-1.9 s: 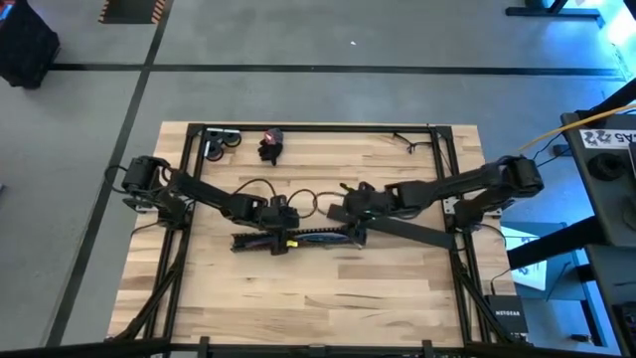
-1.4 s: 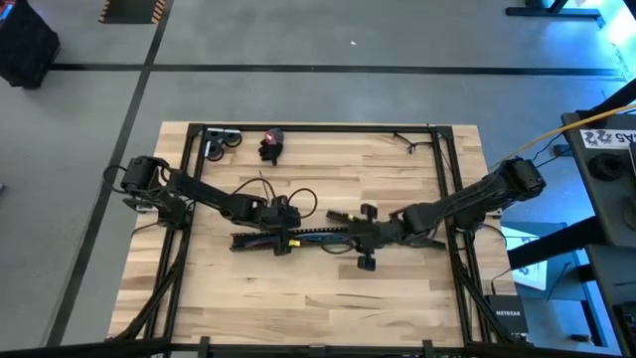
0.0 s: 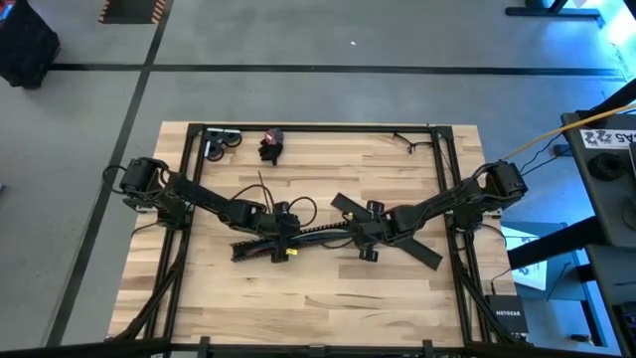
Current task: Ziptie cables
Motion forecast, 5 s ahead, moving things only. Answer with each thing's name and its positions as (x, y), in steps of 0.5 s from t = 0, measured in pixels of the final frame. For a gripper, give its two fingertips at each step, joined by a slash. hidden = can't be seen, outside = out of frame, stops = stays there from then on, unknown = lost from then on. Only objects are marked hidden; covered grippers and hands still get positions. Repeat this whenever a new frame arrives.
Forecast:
long flat black duct cover: (387, 231) (387, 231) (388, 229) (390, 226) (375, 196) (350, 176) (346, 186) (354, 190) (360, 197) (365, 206) (370, 214)
robot's left gripper: (297, 232)/(297, 241) (300, 227)/(300, 237) (295, 227)/(295, 237) (296, 218)/(297, 228) (299, 181)/(304, 189) (304, 163)/(309, 169) (313, 168)/(315, 173) (314, 180)/(314, 180) (314, 207)/(314, 207) stops
robot's right gripper: (360, 233)/(360, 233) (365, 226)/(365, 225) (361, 210)/(366, 200) (366, 208)/(366, 207) (350, 178)/(350, 178) (337, 167)/(337, 167) (333, 175)/(333, 175) (338, 180)/(339, 175) (335, 206)/(331, 189) (327, 225)/(323, 207) (320, 221)/(316, 206)

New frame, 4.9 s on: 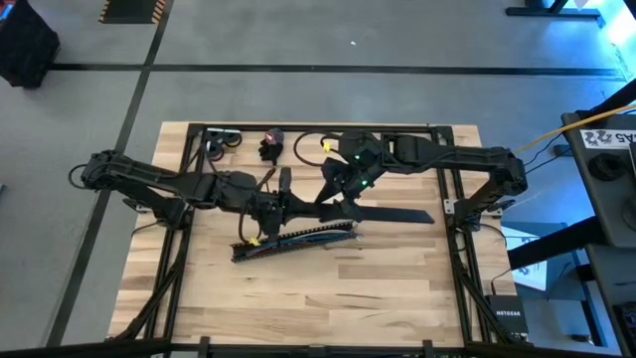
long flat black duct cover: (370, 213) (372, 217) (344, 217) (340, 197) (350, 204) (359, 210) (362, 209) (371, 206) (383, 204) (378, 207) (375, 208)
robot's left gripper: (315, 209)/(315, 209) (316, 209)/(316, 209) (315, 201)/(313, 208) (313, 203)/(313, 204) (312, 212)/(312, 212) (314, 211)/(314, 211) (315, 199)/(315, 205) (304, 195)/(304, 210) (286, 207)/(289, 219) (285, 225)/(287, 236) (289, 233)/(289, 242)
robot's right gripper: (321, 222)/(316, 206) (320, 221)/(317, 209) (321, 219)/(319, 212) (331, 208)/(328, 199) (328, 217)/(319, 198) (327, 229)/(317, 214) (327, 227)/(320, 215) (331, 224)/(325, 212) (347, 218)/(345, 204) (336, 222)/(335, 208) (335, 220)/(334, 206)

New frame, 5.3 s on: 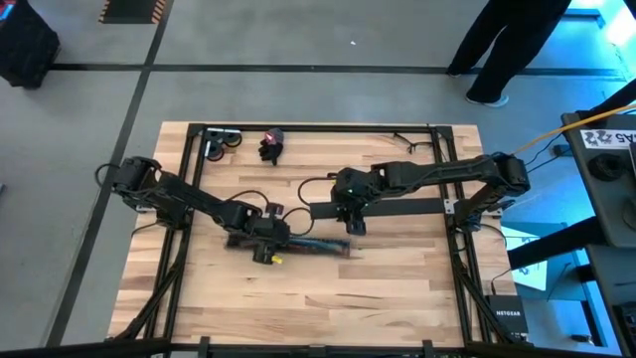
long flat black duct cover: (377, 208) (377, 211) (391, 229) (396, 256) (394, 270) (389, 274) (385, 267) (377, 249) (373, 242) (371, 237) (371, 236)
robot's left gripper: (281, 238)/(281, 238) (278, 233)/(277, 236) (294, 223)/(293, 238) (320, 241)/(316, 259) (326, 247)/(322, 265) (325, 251)/(321, 269) (318, 235)/(320, 250) (318, 225)/(323, 234) (321, 230)/(321, 231) (325, 230)/(325, 230) (325, 228)/(326, 229)
robot's right gripper: (337, 221)/(337, 207) (337, 221)/(337, 207) (347, 232)/(350, 218) (350, 251)/(355, 237) (348, 259)/(354, 245) (344, 267)/(350, 253) (343, 262)/(348, 247) (339, 247)/(344, 232) (332, 248)/(337, 229) (329, 248)/(334, 226) (327, 241)/(333, 221)

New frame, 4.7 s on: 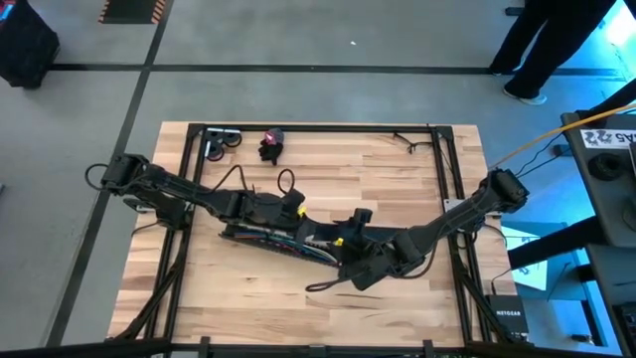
long flat black duct cover: (371, 236) (371, 236) (371, 237) (372, 240) (377, 252) (382, 264) (385, 273) (385, 278) stops
robot's left gripper: (325, 228)/(325, 229) (326, 229)/(326, 229) (326, 229)/(326, 229) (322, 231)/(323, 232) (319, 231)/(320, 241) (295, 235)/(294, 246) (298, 234)/(297, 248) (305, 241)/(303, 259) (308, 246)/(305, 264) (321, 251)/(316, 269) (327, 250)/(322, 268)
robot's right gripper: (328, 242)/(334, 221) (327, 239)/(333, 219) (328, 238)/(332, 223) (326, 244)/(329, 229) (327, 255)/(329, 239) (332, 261)/(337, 246) (332, 263)/(337, 247) (333, 267)/(339, 252) (331, 262)/(339, 249) (336, 265)/(342, 251) (335, 268)/(342, 255)

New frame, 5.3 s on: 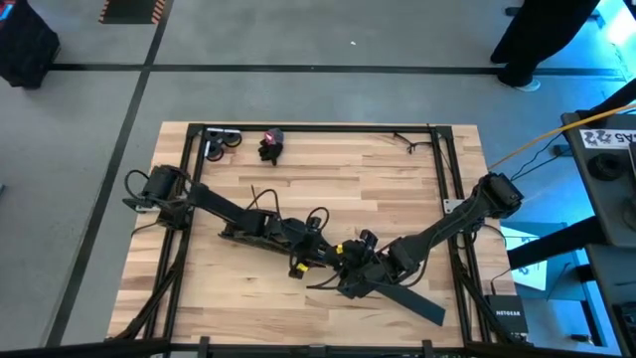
robot's left gripper: (331, 250)/(325, 268) (335, 250)/(329, 267) (342, 253)/(338, 270) (336, 259)/(333, 269) stops
robot's right gripper: (335, 268)/(342, 255) (337, 271)/(343, 258) (339, 270)/(346, 256) (351, 270)/(355, 256) (346, 273)/(350, 259) (344, 272)/(348, 258) (346, 271)/(350, 257) (345, 279)/(348, 265) (345, 278)/(349, 264) stops

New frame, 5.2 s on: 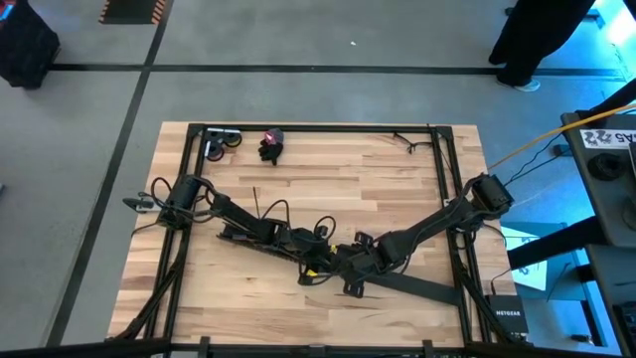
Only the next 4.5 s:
long flat black duct cover: (393, 280) (389, 280) (388, 279) (387, 279) (384, 279) (382, 278) (380, 277) (377, 275) (373, 273) (372, 273)
robot's left gripper: (336, 257)/(332, 270) (336, 254)/(332, 270) (318, 248)/(313, 265) (321, 255)/(317, 268) (321, 256)/(317, 269) (322, 256)/(318, 269) (323, 257)/(319, 269) (322, 256)/(318, 271) (305, 248)/(300, 265) (308, 254)/(305, 268)
robot's right gripper: (343, 275)/(347, 261) (342, 273)/(346, 260) (342, 273)/(346, 259) (339, 273)/(343, 260) (337, 270)/(341, 256) (331, 269)/(335, 255) (331, 268)/(336, 255) (330, 268)/(334, 255) (329, 266)/(333, 253) (323, 268)/(327, 255)

